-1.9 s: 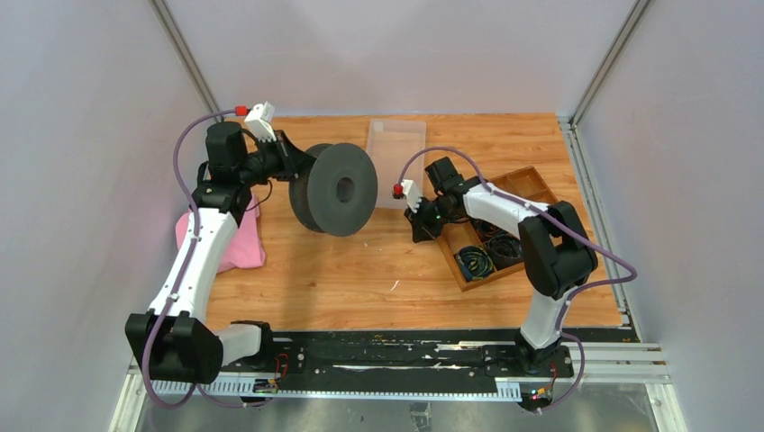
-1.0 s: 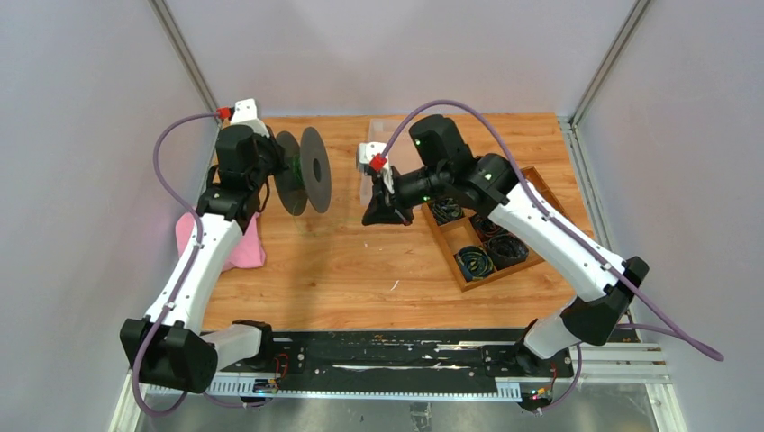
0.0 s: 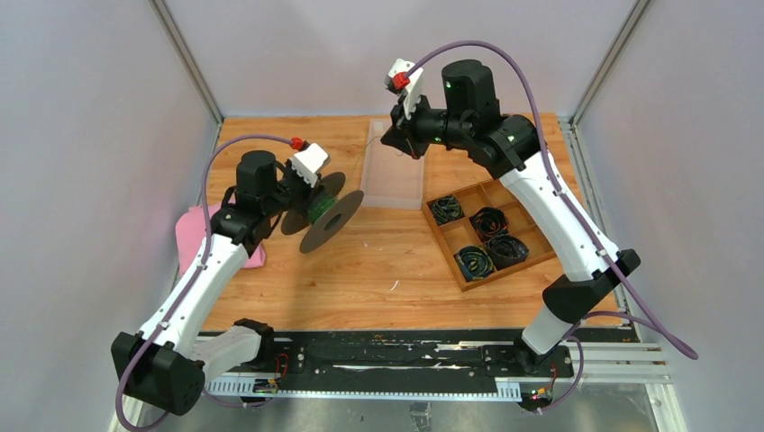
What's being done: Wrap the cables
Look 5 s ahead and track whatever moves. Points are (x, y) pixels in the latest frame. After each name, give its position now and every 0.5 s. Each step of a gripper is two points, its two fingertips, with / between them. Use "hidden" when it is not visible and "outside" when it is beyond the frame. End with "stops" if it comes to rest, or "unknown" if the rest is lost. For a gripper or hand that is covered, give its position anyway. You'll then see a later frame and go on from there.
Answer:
dark grey cable spool: (322, 212) (330, 201) (337, 190) (345, 179) (334, 179) (326, 184) (326, 189) (329, 198) (336, 203) (339, 202) (340, 196)
robot's left gripper: (325, 185)/(325, 185) (336, 197)/(336, 197) (340, 182)/(340, 182) (323, 155)/(323, 155) (311, 157)/(311, 157) (303, 168)/(304, 168) (305, 171)/(305, 171) (309, 177)/(310, 177) (315, 179)/(315, 179) (319, 177)/(319, 177) (326, 170)/(326, 170)
robot's right gripper: (382, 139)/(382, 139) (406, 135)/(406, 135) (418, 180)/(418, 180) (408, 212)/(408, 212) (367, 225)/(367, 225) (348, 228)/(348, 227) (346, 227)/(346, 227) (341, 233)/(341, 233) (338, 225)/(338, 225) stops

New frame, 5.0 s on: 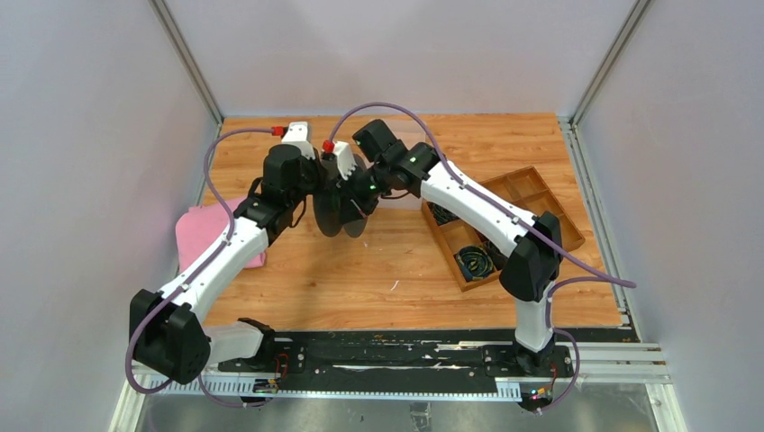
dark grey cable spool: (340, 196) (341, 197) (343, 199) (342, 200) (342, 201) (341, 202) (346, 204) (354, 210) (361, 214) (359, 215) (353, 220)
robot's left gripper: (326, 170)/(327, 170) (329, 169)/(330, 169) (331, 171)/(331, 171) (329, 174)/(329, 174) (329, 175)/(329, 175) (329, 175)/(329, 175) (337, 175)/(337, 175) (349, 180)/(349, 180) (358, 184)/(359, 185) (359, 185)/(359, 185) (347, 189)/(347, 189)
robot's right gripper: (340, 221)/(340, 221) (341, 219)/(341, 219) (343, 222)/(343, 222) (347, 233)/(347, 232) (350, 238)/(350, 238) (353, 237)/(353, 237) (344, 199)/(344, 199) (347, 195)/(347, 195) (359, 190)/(359, 190) (362, 190)/(362, 190) (355, 189)/(355, 189)

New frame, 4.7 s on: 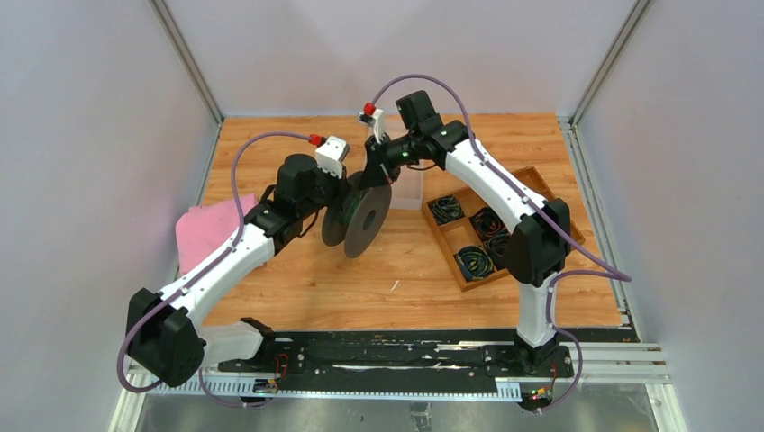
dark grey cable spool: (356, 215) (350, 225) (351, 226) (352, 226) (354, 226) (354, 227) (351, 230) (350, 233) (353, 237) (355, 240) (349, 235)
robot's left gripper: (352, 185)/(352, 185) (345, 196)/(346, 196) (345, 195)/(345, 195) (346, 195)/(347, 195) (349, 196)/(349, 196) (349, 196)/(350, 196) (348, 199)/(348, 199) (348, 202)/(348, 202) (354, 208)/(354, 209) (355, 209)/(356, 209) (347, 204)/(347, 204)
robot's right gripper: (360, 186)/(360, 186) (354, 195)/(354, 195) (351, 194)/(351, 194) (350, 193)/(350, 193) (352, 196)/(352, 196) (356, 196)/(356, 196) (361, 198)/(361, 198) (363, 203)/(363, 203) (368, 221)/(368, 221) (369, 220)/(369, 220) (369, 203)/(370, 199)

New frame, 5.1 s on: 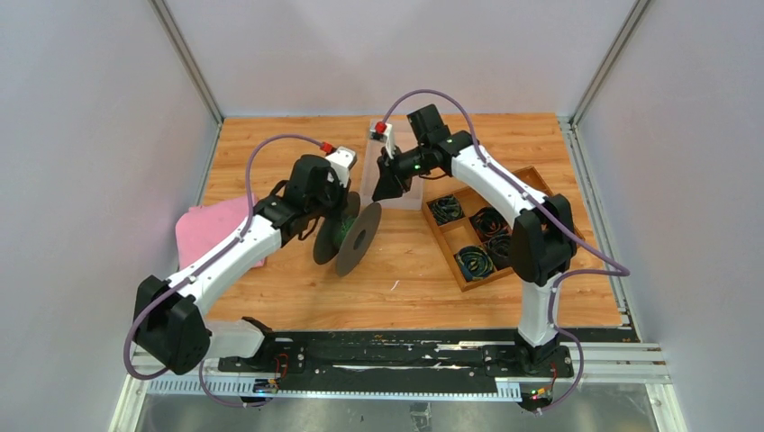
dark grey cable spool: (347, 234) (365, 235) (391, 250) (396, 253) (395, 256) (395, 256) (394, 256) (395, 273) stops
robot's left gripper: (346, 202)/(346, 202) (363, 203)/(363, 203) (390, 219)/(390, 219) (400, 223)/(400, 223) (400, 229)/(401, 229) (401, 231)/(403, 231) (400, 228)/(404, 228) (395, 224)/(400, 224) (383, 211)/(389, 212) (340, 183)/(358, 200) (303, 195)/(328, 213)
robot's right gripper: (373, 198)/(375, 194) (397, 179)/(400, 174) (415, 196)/(418, 191) (420, 203)/(423, 198) (421, 211)/(424, 207) (420, 214)/(423, 209) (419, 217)/(422, 213) (418, 218)/(421, 214) (420, 227)/(423, 223) (403, 264)/(407, 248) (399, 268)/(404, 244)

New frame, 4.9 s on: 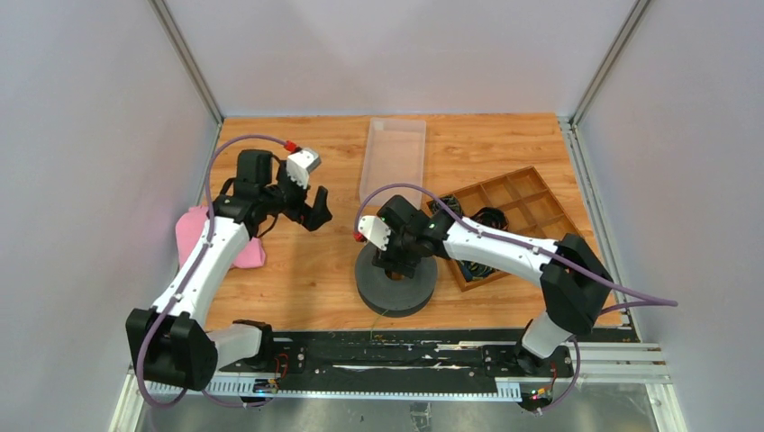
dark grey cable spool: (395, 274) (396, 271) (395, 250) (393, 247) (393, 245) (393, 245) (393, 245) (393, 242) (393, 238) (394, 232) (394, 230)
robot's left gripper: (308, 197)/(332, 215) (308, 216)/(328, 241) (338, 236)/(349, 267) (345, 237)/(356, 268) (331, 210)/(349, 236) (323, 191)/(344, 212) (325, 191)/(346, 214) stops
robot's right gripper: (399, 269)/(404, 245) (397, 254)/(404, 231) (397, 235)/(407, 216) (396, 228)/(408, 209) (416, 267)/(419, 249) (408, 311)/(407, 306) (400, 303)/(399, 300) (385, 289)/(384, 287) (373, 277)/(373, 274) (370, 266)/(370, 264) (366, 258)/(366, 256)

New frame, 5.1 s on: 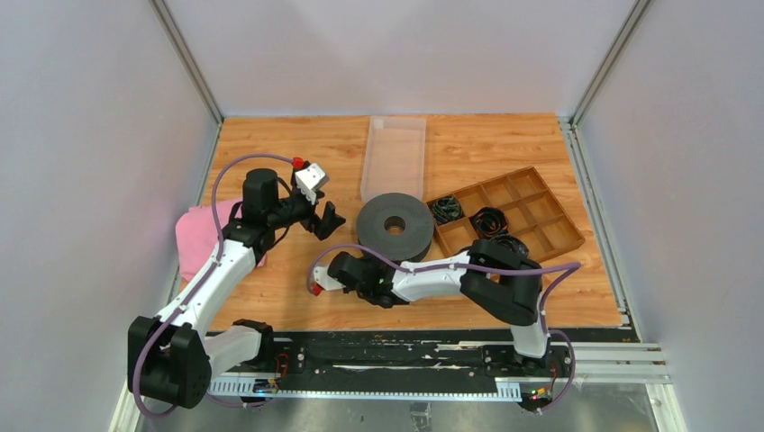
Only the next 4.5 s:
robot's left gripper: (325, 196)/(346, 219) (325, 192)/(346, 215) (326, 192)/(347, 216) (327, 195)/(347, 220) (327, 194)/(347, 219) (324, 195)/(345, 220) (323, 195)/(344, 220) (340, 198)/(361, 218) (343, 208)/(366, 222) (346, 212)/(368, 223)
robot's right gripper: (365, 260)/(365, 257) (376, 282)/(374, 268) (412, 298)/(410, 287) (413, 284)/(412, 274) (420, 281)/(420, 274) (389, 275)/(389, 269) (387, 269)/(387, 258) (422, 223)/(428, 214) (415, 213)/(427, 203) (415, 220)/(427, 211)

